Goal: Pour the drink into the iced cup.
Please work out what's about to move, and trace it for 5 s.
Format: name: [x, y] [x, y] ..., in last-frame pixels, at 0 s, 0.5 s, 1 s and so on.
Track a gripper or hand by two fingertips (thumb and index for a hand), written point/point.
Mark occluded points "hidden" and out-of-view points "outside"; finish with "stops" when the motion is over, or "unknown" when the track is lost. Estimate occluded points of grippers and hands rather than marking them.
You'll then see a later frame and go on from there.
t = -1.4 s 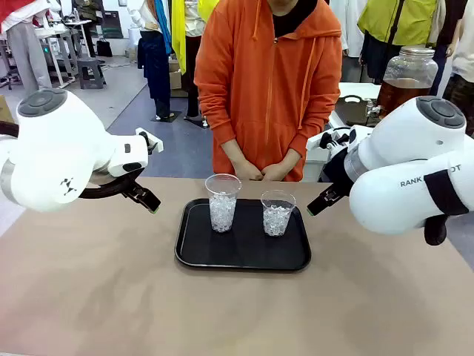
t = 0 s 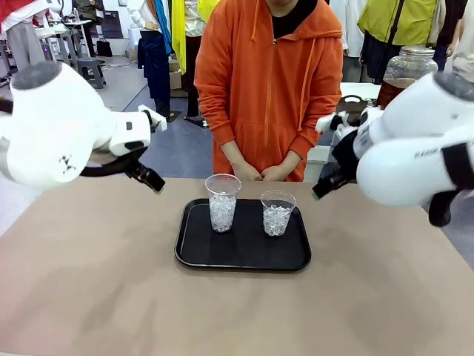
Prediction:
hand on the left: [261, 177]/[256, 181] [260, 178]/[255, 182] [259, 178]/[254, 182] [246, 179]/[241, 185] [207, 177]/[202, 183] [211, 177]/[207, 182] stops
hand on the right: [261, 174]/[264, 180] [260, 174]/[263, 180] [259, 174]/[263, 181] [268, 179]/[274, 183] [304, 179]/[308, 185] [303, 180]/[306, 186] [303, 180]/[306, 186] [305, 180]/[308, 186] [311, 174]/[316, 179] [328, 151]/[333, 156] [295, 153]/[290, 174]
robot's left gripper: [159, 192]/[135, 176] [166, 162]/[140, 159] [158, 151]/[140, 163] [160, 161]/[142, 175] [156, 152]/[140, 173] [138, 140]/[133, 171] [143, 142]/[143, 171] stops
robot's right gripper: [340, 185]/[312, 199] [345, 162]/[318, 161] [348, 164]/[331, 146] [347, 173]/[334, 154] [344, 176]/[331, 151] [346, 171]/[343, 135] [346, 180]/[347, 144] stops

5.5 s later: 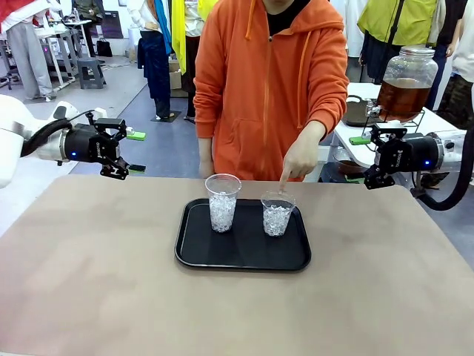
hand on the left: [213, 176]/[210, 182] [211, 177]/[207, 182] [204, 178]/[201, 184] [198, 179]/[194, 185] stops
hand on the right: [284, 169]/[281, 193] [287, 169]/[283, 194] [284, 169]/[281, 195] [281, 169]/[280, 195] [281, 170]/[280, 195] [281, 170]/[279, 195] [280, 170]/[280, 193] [279, 169]/[279, 192] [278, 170]/[278, 193] [281, 166]/[280, 186] [310, 141]/[313, 146]
robot's right gripper: [346, 178]/[349, 143] [345, 177]/[348, 143] [341, 176]/[350, 161] [341, 179]/[350, 168] [338, 178]/[347, 179] [327, 184]/[331, 202] [326, 187]/[330, 205] [317, 192]/[321, 211] [301, 202]/[305, 223] [292, 202]/[295, 221] [284, 201]/[288, 221]

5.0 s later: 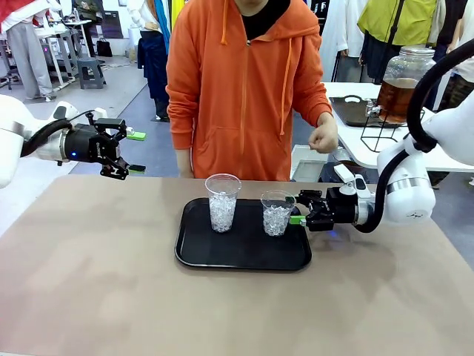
short clear plastic cup with ice: [277, 214] [277, 214] [277, 214] [277, 214] [276, 210] [279, 166] [278, 148] stops
hand on the left: [194, 179]/[190, 185] [193, 180]/[190, 187] [191, 180]/[187, 187] [191, 180]/[187, 187] [191, 180]/[187, 187] [191, 180]/[187, 187] [191, 180]/[187, 187] [193, 179]/[190, 185] [196, 177]/[192, 184] [201, 177]/[197, 183] [206, 176]/[202, 181]
hand on the right: [310, 141]/[313, 146] [289, 174]/[291, 180] [288, 178]/[291, 184] [288, 179]/[291, 185] [288, 179]/[291, 185] [288, 179]/[291, 185] [289, 179]/[292, 185] [278, 144]/[286, 150] [268, 109]/[281, 115] [266, 118]/[285, 125] [264, 127]/[289, 135]
robot's right gripper: [284, 201]/[288, 221] [280, 203]/[285, 222] [273, 205]/[278, 224] [270, 207]/[274, 223] [270, 203]/[274, 218] [272, 156]/[276, 170] [271, 138]/[274, 151] stops

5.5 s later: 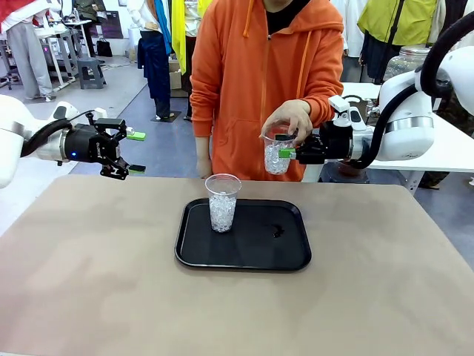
short clear plastic cup with ice: [278, 149] [278, 149] [276, 147] [276, 148] [278, 149] [281, 150] [280, 141] [295, 126] [323, 112] [345, 125] [359, 127]
hand on the left: [212, 175]/[207, 180] [213, 174]/[208, 179] [213, 174]/[209, 179] [212, 174]/[207, 179] [210, 174]/[206, 179] [209, 174]/[204, 179] [228, 165]/[225, 172] [293, 125]/[301, 130] [330, 103]/[335, 107] [365, 99]/[367, 106] [375, 97]/[377, 101]
hand on the right: [261, 136]/[293, 145] [261, 136]/[293, 145] [259, 133]/[290, 142] [259, 134]/[291, 143] [262, 135]/[293, 143] [264, 135]/[294, 142] [267, 125]/[292, 136] [281, 114]/[307, 121] [310, 102]/[330, 103] [338, 122]/[354, 117] [352, 125]/[365, 116]
robot's right gripper: [273, 139]/[276, 152] [273, 139]/[276, 152] [277, 139]/[281, 154] [303, 153]/[307, 170] [324, 177]/[331, 197] [326, 180]/[333, 200] stops

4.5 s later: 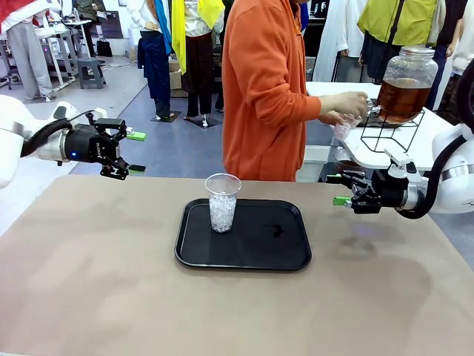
short clear plastic cup with ice: [345, 125] [359, 127] [361, 127] [361, 126] [361, 126] [361, 126] [361, 127] [361, 127] [360, 128] [354, 118] [347, 105]
hand on the left: [365, 99]/[367, 106] [375, 97]/[377, 101] [379, 99]/[383, 100] [383, 99]/[386, 100] [385, 98]/[388, 101] [385, 98]/[388, 101] [386, 97]/[389, 100] [384, 96]/[387, 99] [376, 98]/[379, 102] [361, 114]/[362, 119] [345, 134]/[343, 140]
hand on the right: [338, 122]/[354, 117] [352, 125]/[365, 116] [354, 125]/[366, 116] [353, 125]/[366, 116] [353, 125]/[366, 116] [353, 125]/[366, 116] [353, 125]/[366, 116] [353, 125]/[366, 116] [352, 126]/[365, 118] [348, 115]/[360, 109] [343, 102]/[355, 97]

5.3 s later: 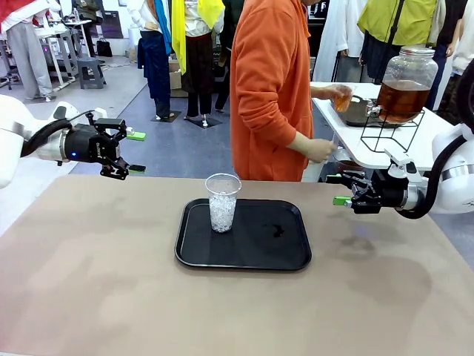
short clear plastic cup with ice: [343, 97] [358, 89] [359, 95] stops
hand on the left: [335, 146]/[332, 152] [323, 156]/[323, 163] [305, 173]/[303, 179] [295, 180]/[290, 186] [286, 182]/[280, 189] [281, 183]/[275, 190] [270, 183]/[264, 190] [252, 181]/[246, 189] [219, 177]/[214, 184] [211, 171]/[207, 179] [210, 168]/[207, 177]
hand on the right: [340, 94]/[351, 90] [358, 87]/[364, 83] [360, 92]/[366, 91] [359, 96]/[366, 93] [349, 95]/[353, 94] [333, 94]/[337, 96] outside [303, 158]/[301, 165] [294, 166]/[295, 171] [293, 174]/[296, 179] [293, 178]/[297, 183]

